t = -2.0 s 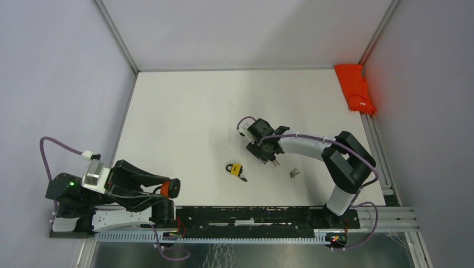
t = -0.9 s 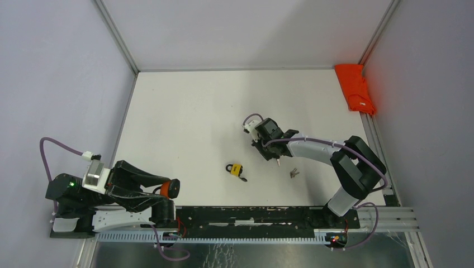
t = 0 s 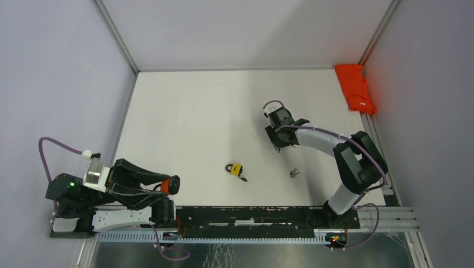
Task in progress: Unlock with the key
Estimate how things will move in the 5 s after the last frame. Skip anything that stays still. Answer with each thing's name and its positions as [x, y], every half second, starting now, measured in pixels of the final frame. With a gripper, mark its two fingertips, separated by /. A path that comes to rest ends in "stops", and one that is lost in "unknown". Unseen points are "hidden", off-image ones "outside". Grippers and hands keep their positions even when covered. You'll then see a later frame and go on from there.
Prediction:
bunch of black-headed keys: [279, 146] [279, 142] [266, 118] [264, 118] [267, 118] [267, 118] [267, 118] [261, 128] [254, 145] stops
robot's right gripper: [277, 145]/[286, 140] [281, 142]/[282, 141] [279, 138]/[279, 138] [265, 123]/[272, 119] [264, 116]/[271, 111] [261, 119]/[267, 114] [264, 118]/[265, 117] [260, 126]/[261, 125] [251, 142]/[252, 142] [255, 139]/[258, 140] [261, 134]/[267, 131]

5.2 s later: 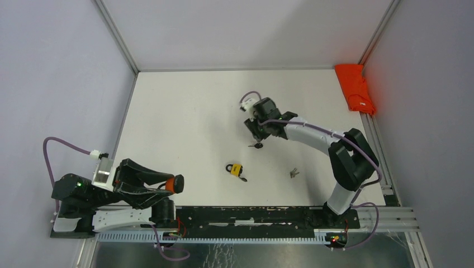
robot's right gripper: [256, 136]/[262, 130] [259, 145]/[262, 138] [259, 150]/[261, 142] [257, 149]/[259, 143] [257, 145]/[258, 142] [258, 137]/[260, 134] [255, 135]/[255, 135] [244, 137]/[246, 134] [244, 140]/[247, 136] [245, 143]/[247, 139] [245, 147]/[247, 143]

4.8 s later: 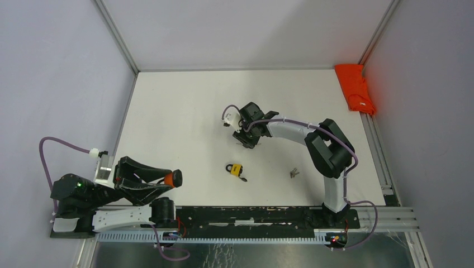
bunch of black-headed keys: [248, 143] [248, 143] [249, 144] [249, 143] [249, 142] [251, 142] [258, 144] [260, 149] [258, 153] stops
robot's right gripper: [246, 146]/[248, 142] [246, 147]/[248, 143] [246, 145]/[247, 142] [245, 141]/[245, 141] [251, 135]/[251, 135] [257, 135]/[257, 135] [264, 141]/[264, 141] [263, 148]/[266, 146] [256, 143]/[260, 140] [258, 146]/[261, 143] [259, 146]/[261, 144]

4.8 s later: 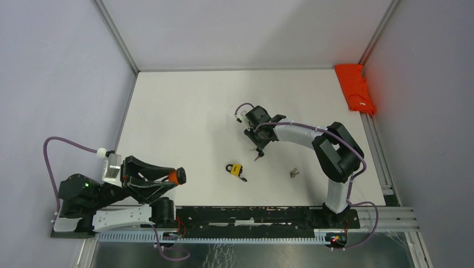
orange and black padlock: [176, 176] [176, 176] [176, 176] [176, 176] [176, 176] [176, 176] [176, 175] [174, 187] [160, 200] [173, 200] [176, 200]
bunch of black-headed keys: [258, 153] [259, 153] [262, 158] [263, 159] [265, 161] [266, 161] [257, 146] [248, 150] [240, 177] [219, 201] [211, 209]
robot's left gripper: [176, 170]/[178, 181] [176, 170]/[178, 180] [176, 170]/[178, 180] [176, 170]/[178, 180] [176, 170]/[178, 180] [176, 170]/[178, 180] [176, 168]/[178, 178] [198, 184]/[198, 197] [164, 191]/[160, 207] [181, 193]/[177, 208] [183, 193]/[179, 208]
robot's right gripper: [258, 146]/[262, 143] [260, 144]/[260, 144] [260, 152]/[268, 145] [264, 155]/[269, 151] [265, 154]/[266, 153] [267, 153]/[267, 153] [255, 140]/[255, 140] [234, 136]/[234, 136] [234, 168]/[234, 168] [213, 190]/[213, 190] [198, 203]/[198, 203]

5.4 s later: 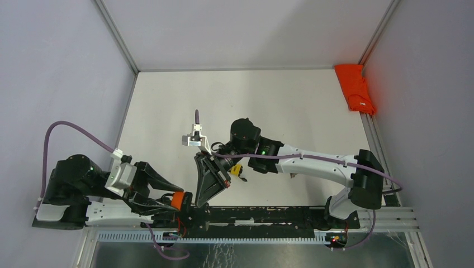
orange and black padlock: [178, 201] [181, 200] [185, 199] [187, 199] [189, 200] [190, 202] [193, 202] [200, 198] [203, 173] [202, 157] [195, 154]
bunch of black-headed keys: [204, 215] [208, 210] [212, 204] [213, 207] [215, 211] [217, 210] [223, 213] [236, 214] [239, 209] stops
robot's left gripper: [185, 193]/[181, 208] [189, 194]/[185, 208] [194, 193]/[191, 207] [194, 192]/[191, 206] [196, 194]/[193, 208] [197, 196]/[194, 210] [199, 196]/[196, 210] [208, 192]/[207, 206] [203, 165]/[208, 176] [205, 150]/[213, 158] [194, 149]/[202, 156]
robot's right gripper: [196, 204]/[196, 204] [202, 201]/[202, 201] [207, 199]/[207, 199] [207, 203]/[207, 203] [207, 206]/[207, 206] [208, 203]/[208, 203] [208, 201]/[208, 201] [210, 198]/[210, 198] [232, 173]/[234, 169] [249, 199]/[251, 194] [239, 208]/[241, 202]

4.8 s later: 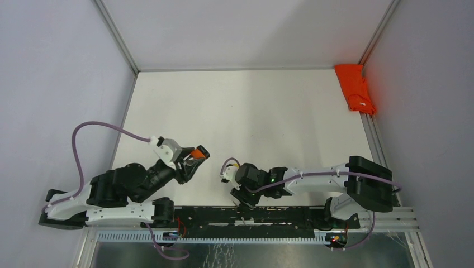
orange and black padlock: [198, 155] [195, 154] [194, 154] [192, 154] [192, 155] [193, 155] [194, 154] [195, 153] [196, 153] hidden [219, 84]
bunch of black-headed keys: [240, 207] [242, 211] [242, 214] [240, 216] [240, 218] [241, 218] hidden hidden hidden hidden [281, 122]
robot's left gripper: [197, 149]/[205, 157] [194, 149]/[202, 157] [193, 149]/[201, 157] [191, 149]/[199, 156] [191, 150]/[199, 157] [192, 151]/[200, 158] [193, 152]/[201, 160] [192, 152]/[199, 160] [198, 147]/[207, 153] [210, 99]/[221, 101] [216, 79]/[223, 80]
robot's right gripper: [243, 205]/[245, 199] [238, 210]/[241, 203] [236, 212]/[238, 207] [236, 208]/[236, 208] [241, 207]/[243, 203] [238, 212]/[241, 207] [238, 208]/[239, 208] [244, 199]/[244, 199] [249, 160]/[249, 160] [268, 132]/[268, 132] [285, 119]/[285, 119]

